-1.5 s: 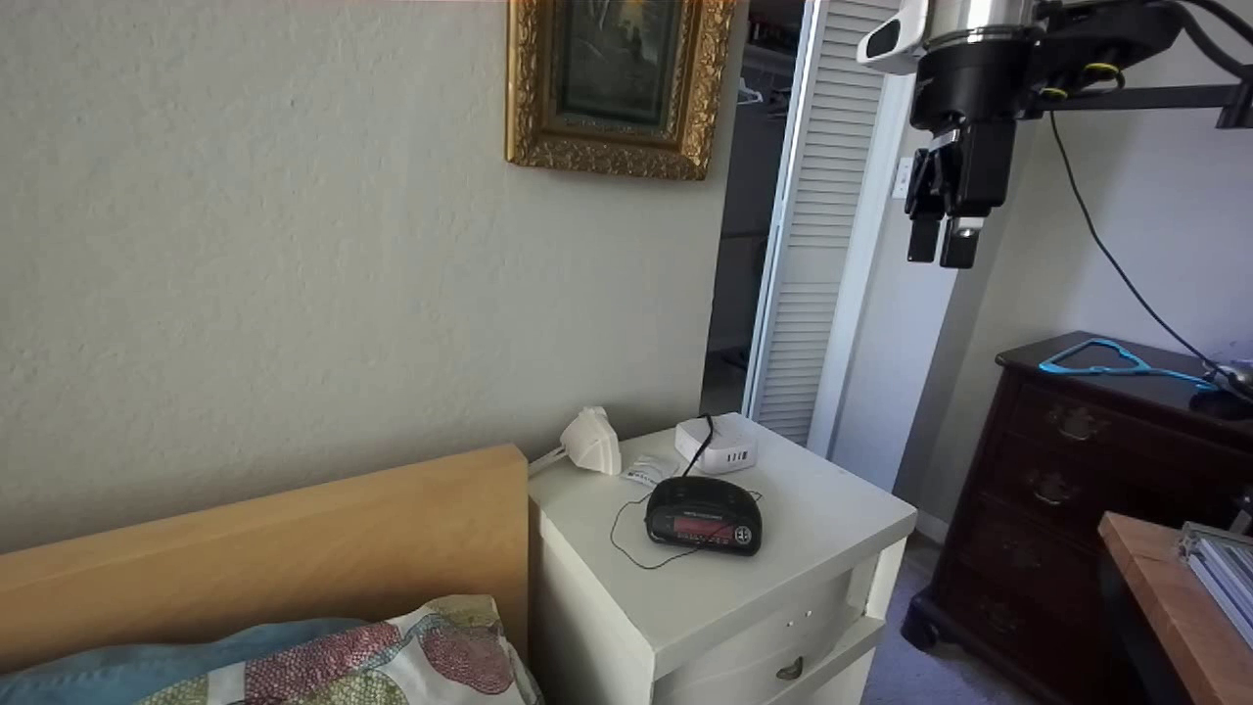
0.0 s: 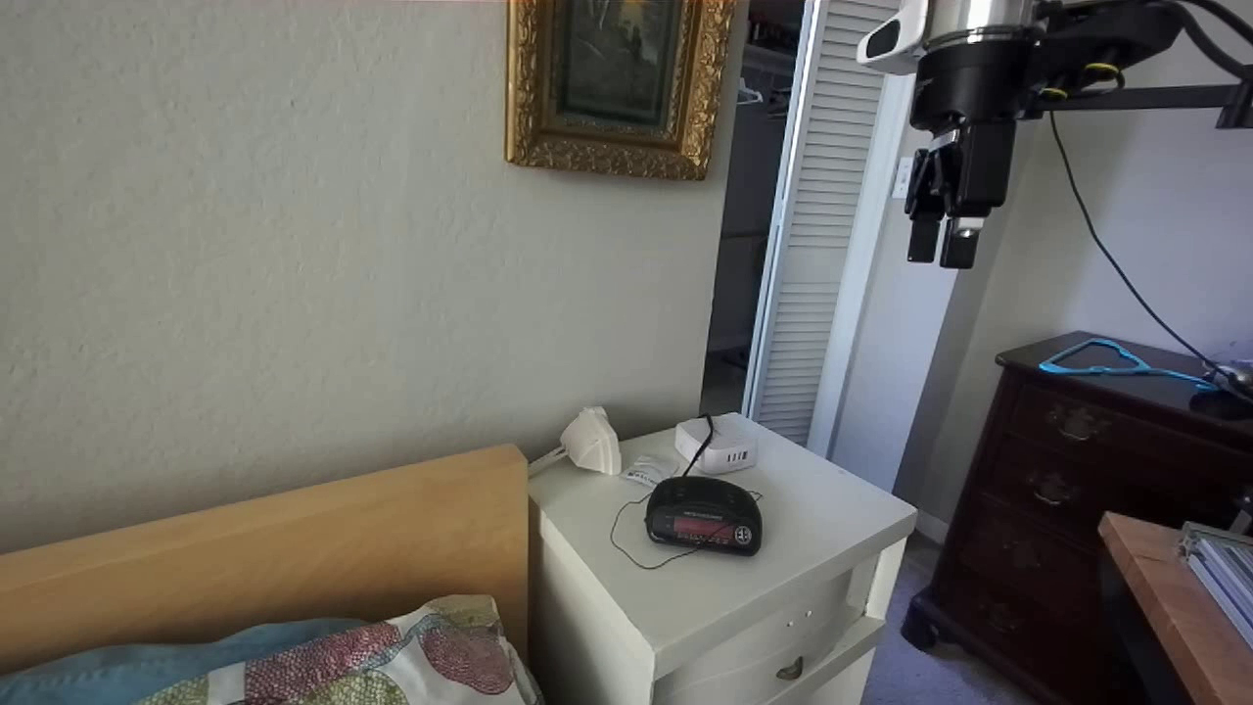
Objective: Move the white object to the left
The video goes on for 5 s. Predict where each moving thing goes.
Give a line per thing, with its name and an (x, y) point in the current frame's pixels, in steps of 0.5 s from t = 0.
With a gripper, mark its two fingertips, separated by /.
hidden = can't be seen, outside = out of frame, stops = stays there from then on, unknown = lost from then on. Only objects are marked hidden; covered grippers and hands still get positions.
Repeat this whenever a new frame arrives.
gripper: (920, 261)/(951, 267) (920, 261)/(951, 267) (920, 261)/(951, 267) (920, 261)/(951, 267) (920, 261)/(951, 267) (920, 261)/(951, 267) (920, 261)/(951, 267) (920, 261)/(951, 267) (917, 261)/(948, 267) (824, 284)/(829, 300) (781, 327)/(759, 343)

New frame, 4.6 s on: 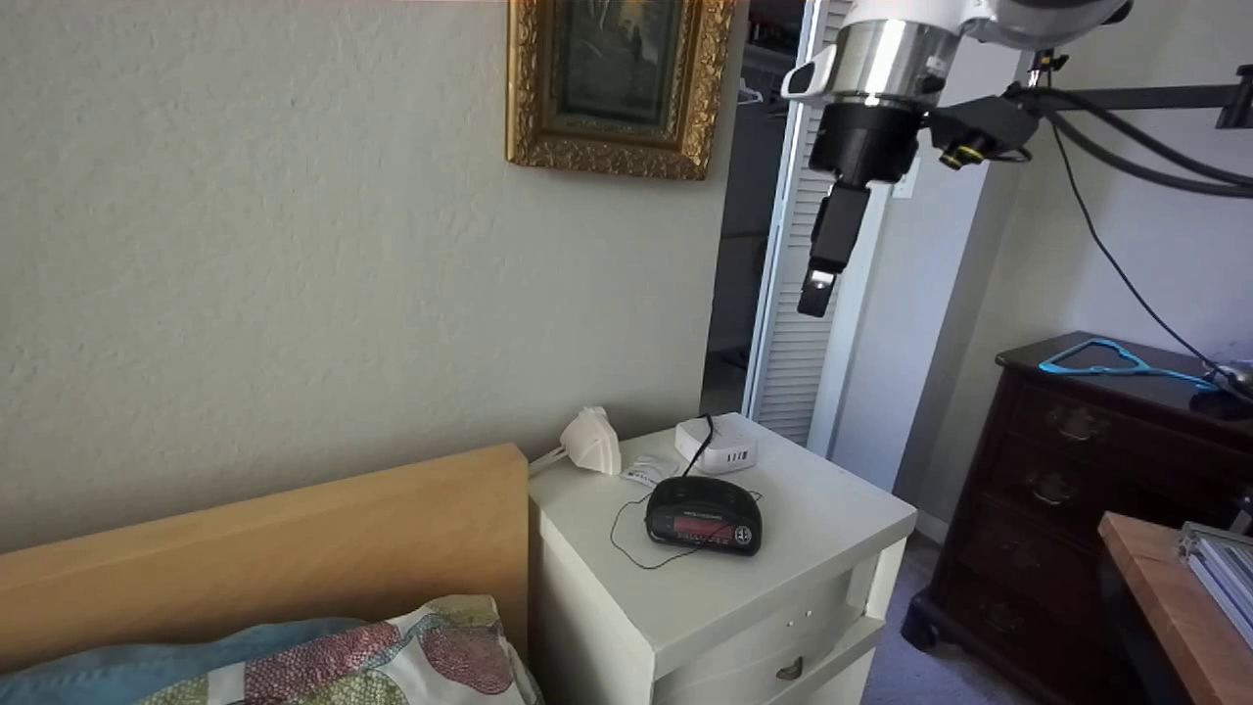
gripper: (811, 296)/(809, 312) (776, 334)/(749, 350) (759, 386)/(733, 408) (766, 404)/(753, 429) (768, 418)/(755, 444) (739, 462)/(723, 492) (718, 467)/(700, 500) (726, 474)/(711, 507) (730, 481)/(727, 513) (723, 477)/(719, 508) (717, 474)/(710, 504)

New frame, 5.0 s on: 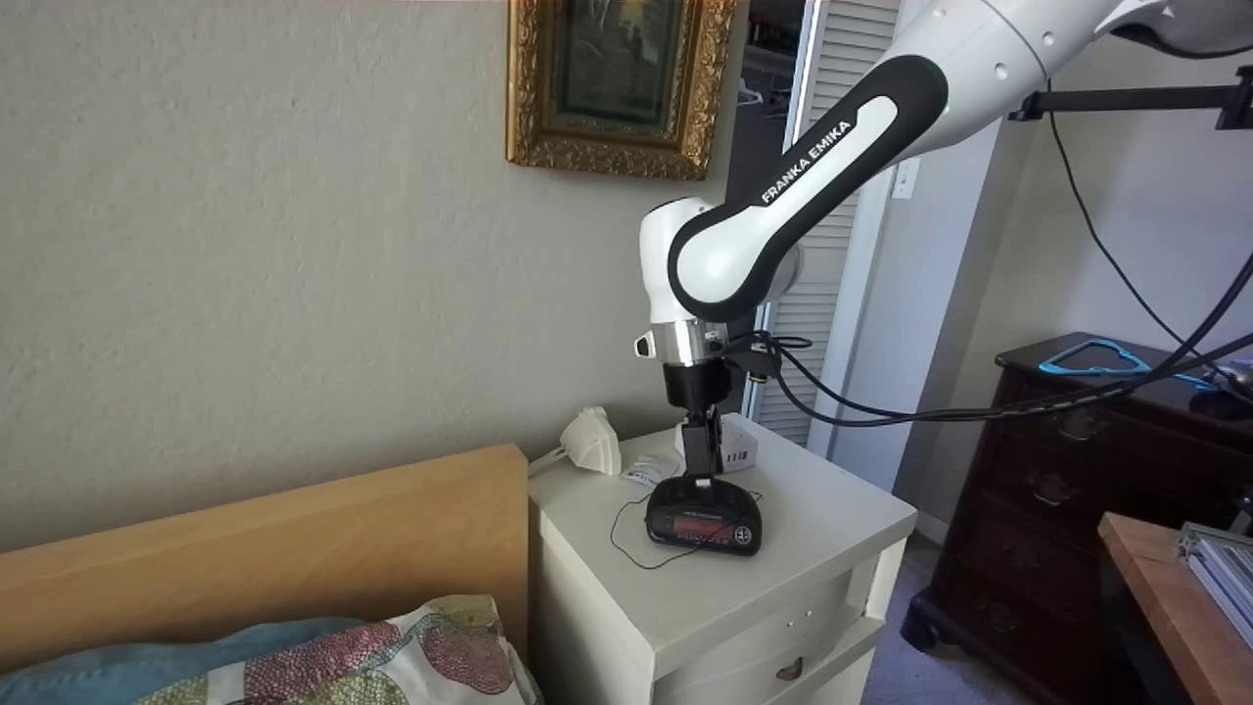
gripper: (717, 474)/(710, 504) (708, 472)/(686, 498) (698, 468)/(656, 484) (695, 457)/(642, 462) (701, 460)/(645, 464) (670, 444)/(615, 445) (641, 430)/(587, 429) (633, 437)/(579, 437) (620, 440)/(582, 441) (609, 442)/(587, 443) (617, 444)/(594, 445)

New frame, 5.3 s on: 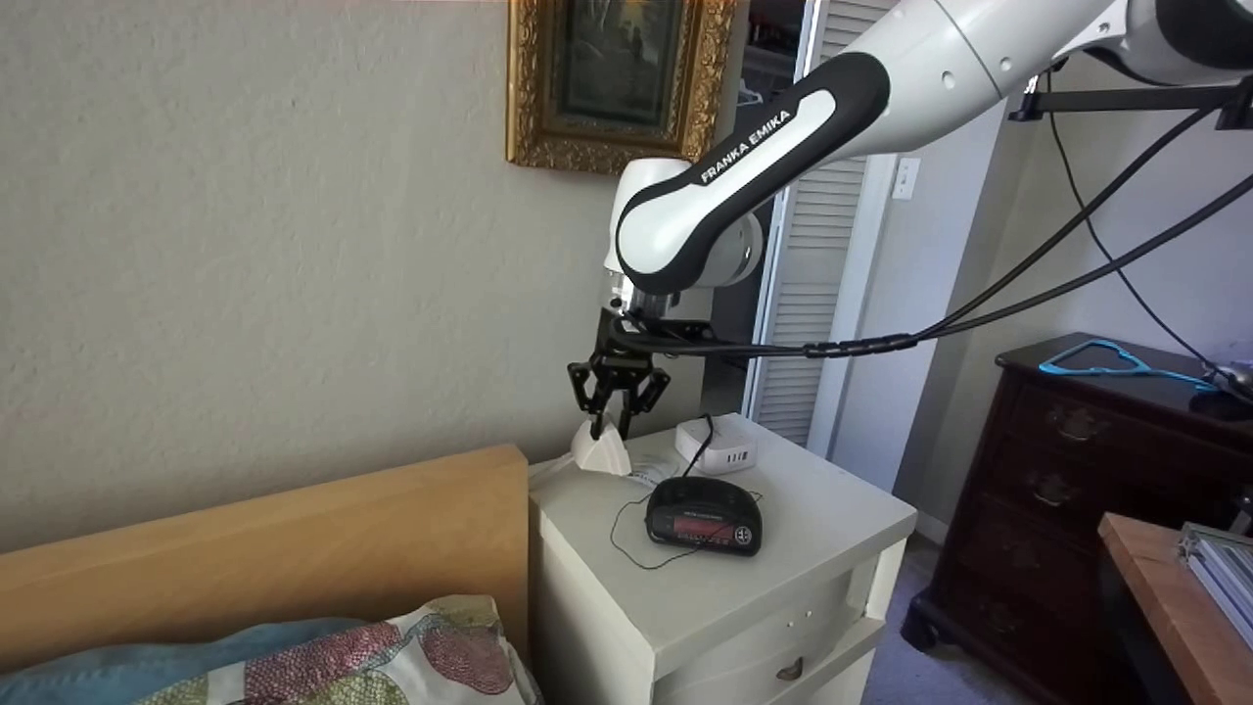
white face mask: (599, 448) (601, 439) (601, 439) (557, 475) stops
gripper: (621, 437)/(598, 437) (622, 427)/(597, 427) (622, 427)/(597, 424) (599, 427)/(575, 419) (583, 423)/(560, 412) (583, 431)/(535, 413) (605, 431)/(542, 417) (614, 436)/(552, 428) (601, 454)/(539, 445) (571, 450)/(509, 436) (568, 446)/(507, 430)

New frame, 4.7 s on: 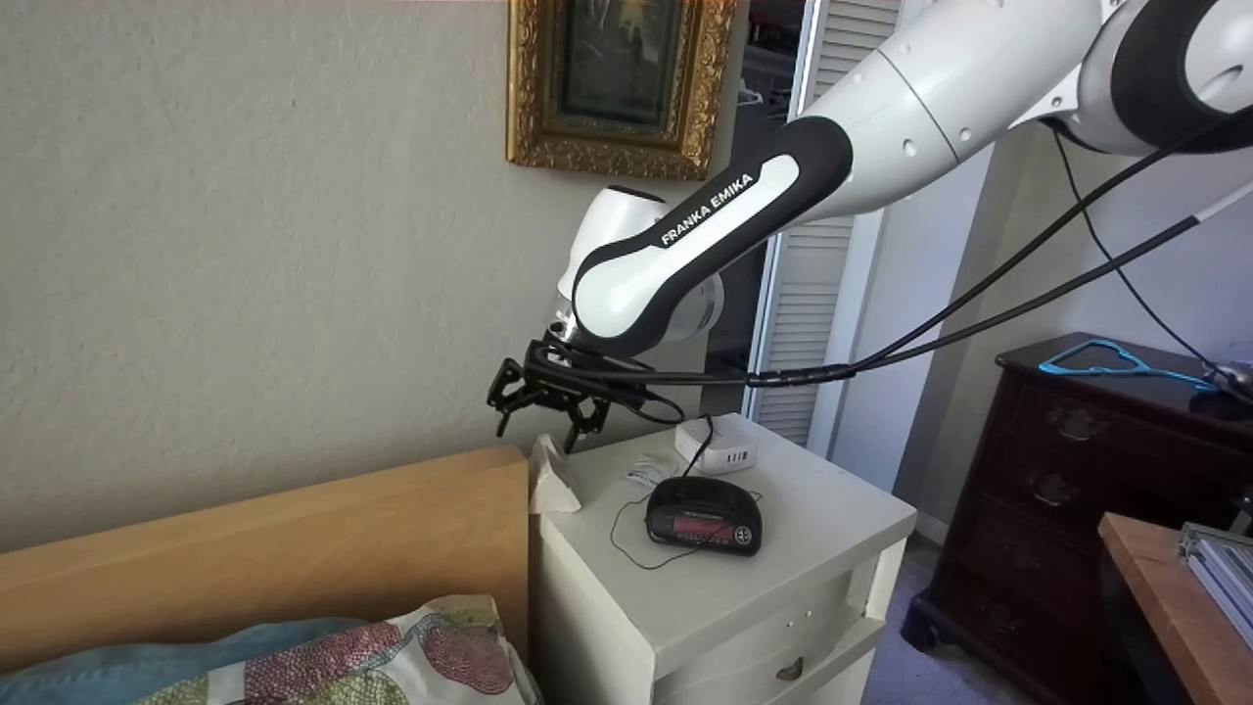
white face mask: (552, 478) (552, 478) (552, 478) (551, 478) (555, 476) (573, 476) stops
gripper: (565, 449)/(503, 434) (575, 443)/(516, 427) (575, 447)/(526, 436) (565, 445)/(541, 439) (576, 437)/(556, 432) (596, 435)/(578, 431) (621, 440)/(596, 436) (635, 445)/(579, 435) (623, 444)/(565, 431) (616, 454)/(560, 440) (602, 460)/(575, 453)

